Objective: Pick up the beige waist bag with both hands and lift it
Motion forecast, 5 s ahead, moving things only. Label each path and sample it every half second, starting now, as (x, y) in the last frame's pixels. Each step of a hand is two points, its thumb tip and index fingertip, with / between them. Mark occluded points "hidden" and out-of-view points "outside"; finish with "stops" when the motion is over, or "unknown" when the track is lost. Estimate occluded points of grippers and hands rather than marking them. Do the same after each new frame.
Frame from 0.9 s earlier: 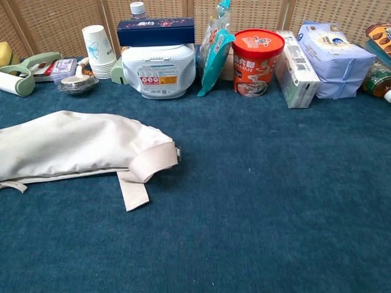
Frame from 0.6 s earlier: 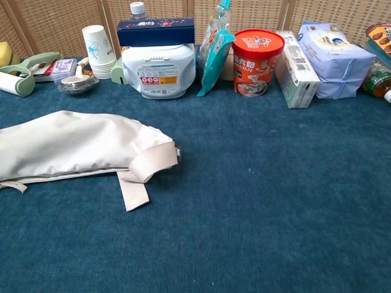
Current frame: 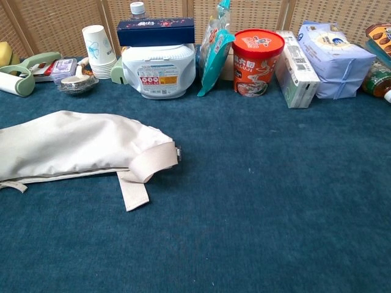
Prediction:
beige waist bag: (78, 148) (78, 148) (77, 148) (99, 122) (134, 89) (182, 58) (223, 51) (234, 38) (237, 47) (257, 48) (264, 50)
left robot hand: outside (29, 118)/(0, 101) (0, 155)/(12, 129) (40, 123)/(51, 72) (102, 72)/(117, 23) (142, 20)/(156, 0) outside (119, 2)/(165, 0) (127, 3)/(170, 0) outside (197, 5)/(202, 0)
right robot hand: outside outside outside outside outside (379, 156)/(336, 69) (332, 134)/(298, 55) (284, 129)/(276, 54) (260, 115)/(267, 62) (270, 107)/(280, 62) (288, 106)/(296, 60)

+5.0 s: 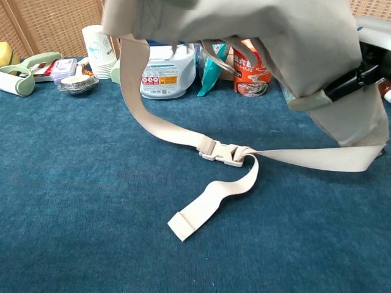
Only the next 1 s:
beige waist bag: (264, 50) (286, 60) (324, 63)
left robot hand: (197, 5)/(202, 0) (9, 22)/(9, 0) outside
right robot hand: (288, 106)/(296, 60) (316, 93)/(324, 52) outside

